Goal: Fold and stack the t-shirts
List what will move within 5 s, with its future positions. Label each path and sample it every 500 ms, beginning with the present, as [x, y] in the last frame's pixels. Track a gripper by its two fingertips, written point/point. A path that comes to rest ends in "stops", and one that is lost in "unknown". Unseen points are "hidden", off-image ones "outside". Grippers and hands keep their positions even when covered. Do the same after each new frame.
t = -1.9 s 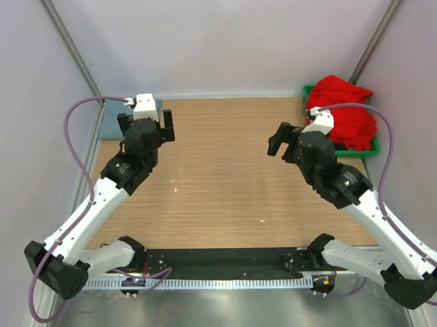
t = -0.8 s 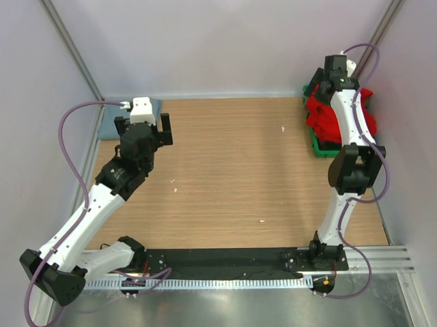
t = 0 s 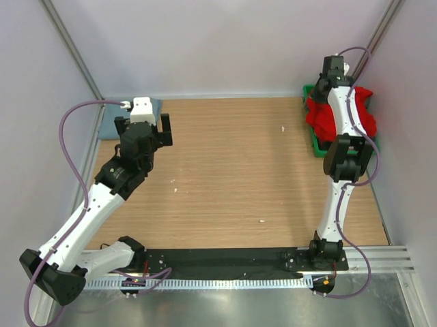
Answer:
red t-shirt: [339, 108] [314, 99] [246, 162] [227, 180] [227, 180] [227, 180] [229, 182] [228, 184] [228, 184] [227, 184] [224, 183]
robot's left gripper: [136, 128]/[164, 126] [134, 128]/[164, 126] [126, 146]/[155, 142] [155, 180]/[177, 178] [171, 201]/[185, 197] [183, 201]/[183, 201] [190, 205]/[193, 205] [165, 210]/[188, 206] [165, 211]/[178, 203] [177, 204]/[178, 204] [172, 172]/[172, 172]
robot's right gripper: [314, 100]/[314, 100] [332, 18]/[332, 19] [301, 142]/[322, 154] [304, 158]/[327, 171] [295, 169]/[317, 181] stops

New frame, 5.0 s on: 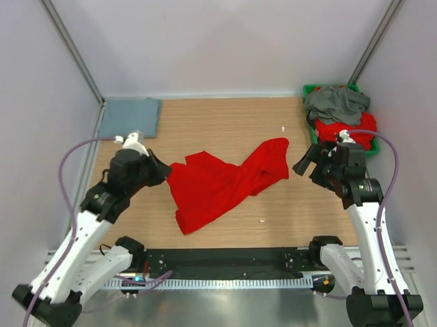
red t-shirt: [224, 183] [222, 185] [222, 186] [221, 186] [221, 186] [224, 188] [213, 191] [210, 186] [228, 174] [229, 215] [227, 228]
robot's left gripper: [171, 169]/[171, 169] [156, 200]/[156, 200] [157, 204]/[157, 204] [157, 203]/[157, 203] [156, 202]/[156, 202] [153, 200]/[153, 200] [125, 177]/[125, 177] [106, 166]/[106, 166] [65, 143]/[65, 143] [133, 189]/[133, 189] [147, 198]/[147, 198]
robot's right gripper: [294, 167]/[316, 177] [274, 169]/[296, 177] [275, 151]/[292, 160] [277, 174]/[290, 182] [280, 175]/[284, 177] [297, 147]/[297, 148] [328, 143]/[329, 143] [332, 157]/[333, 157] [394, 120]/[394, 121] [317, 168]/[339, 185] [254, 171]/[273, 175]

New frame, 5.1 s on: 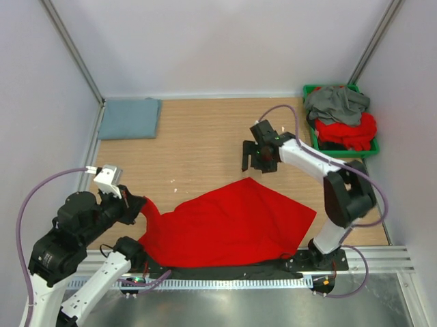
red t-shirt: [227, 228] [227, 228] [225, 217] [211, 151] [225, 166] [229, 182] [229, 182] [229, 182] [228, 181] [217, 173] [191, 170]
robot's left gripper: [147, 198]/[147, 198] [147, 199]/[147, 199] [147, 199]/[147, 199] [149, 150]/[149, 150] [148, 180]/[148, 180] [150, 187]/[150, 187] [151, 186]/[151, 186] [150, 185]/[150, 185] [150, 185]/[150, 185] [137, 168]/[137, 168] [47, 125]/[47, 125]
robot's right gripper: [243, 170]/[262, 172] [236, 177]/[253, 176] [247, 182]/[247, 182] [259, 97]/[260, 97] [282, 182]/[306, 190] [267, 177]/[287, 183] [239, 243]/[258, 242] [243, 257]/[258, 255] [253, 258]/[256, 257] [235, 213]/[235, 213] [326, 110]/[326, 110]

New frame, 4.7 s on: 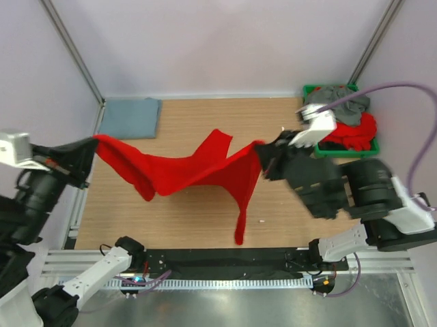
red t-shirt: [189, 170] [193, 170] [200, 192] [257, 188] [215, 152] [182, 156] [212, 194] [240, 212] [233, 175] [230, 153] [230, 151]
robot's left gripper: [99, 136]/[99, 136] outside [1, 118]/[1, 118] [52, 101]/[52, 101] [90, 72]/[90, 72] [49, 103]/[49, 103] outside [120, 87]/[120, 87] [183, 96]/[183, 96] [172, 95]/[193, 94] [182, 150]/[203, 147]
robot's right gripper: [257, 146]/[258, 146] [383, 96]/[383, 96] [408, 118]/[409, 117] outside [331, 59]/[332, 59] [366, 89]/[366, 89] outside [343, 95]/[344, 95] [284, 115]/[284, 115] [278, 104]/[301, 104] [264, 130]/[285, 132]

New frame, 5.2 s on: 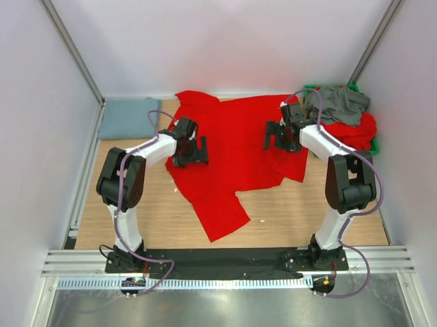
red t-shirt: [230, 151] [222, 156] [215, 160] [216, 161] [220, 163] stops
robot's left gripper: [186, 167]/[206, 163] [160, 176]/[180, 168] [159, 172]/[181, 164] [153, 183]/[177, 176] [155, 198]/[178, 189] [166, 226]/[190, 221] [175, 248]/[193, 246] [188, 254]/[193, 253] [188, 238]/[188, 238] [183, 230]/[183, 230] [185, 230]/[185, 230]
robot's right gripper: [265, 148]/[287, 151] [278, 166]/[300, 171] [266, 191]/[286, 197] [275, 192]/[275, 193] [304, 190]/[304, 190] [302, 187]/[320, 206] [292, 183]/[313, 197] [290, 183]/[311, 197] [279, 200]/[301, 210] [297, 210]/[312, 224] [301, 209]/[310, 218]

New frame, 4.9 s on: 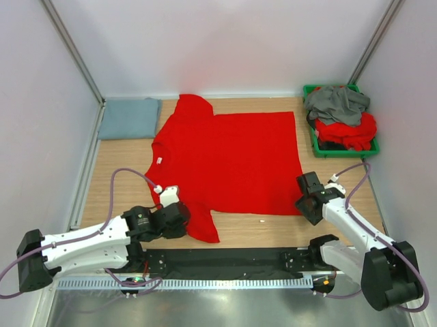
red t-shirt: [221, 166] [221, 166] [223, 162] [223, 160] [224, 157] [225, 153] [225, 152] stops
robot's left gripper: [185, 229]/[185, 229] [183, 229]/[183, 229] [172, 219]/[172, 219] [175, 197]/[175, 197] [173, 162]/[173, 162] [172, 146]/[172, 146] [178, 142]/[178, 142] [177, 134]/[177, 134] [171, 134]/[171, 134] [171, 134]/[171, 134] [168, 133]/[168, 133]
robot's right gripper: [301, 209]/[310, 219] [304, 210]/[304, 210] [309, 198]/[309, 198] [308, 199]/[308, 199] [305, 183]/[305, 183] [303, 177]/[303, 177] [303, 176]/[303, 176] [302, 173]/[302, 173] [300, 169]/[301, 170] [301, 162]/[303, 164] [303, 164]/[303, 164]

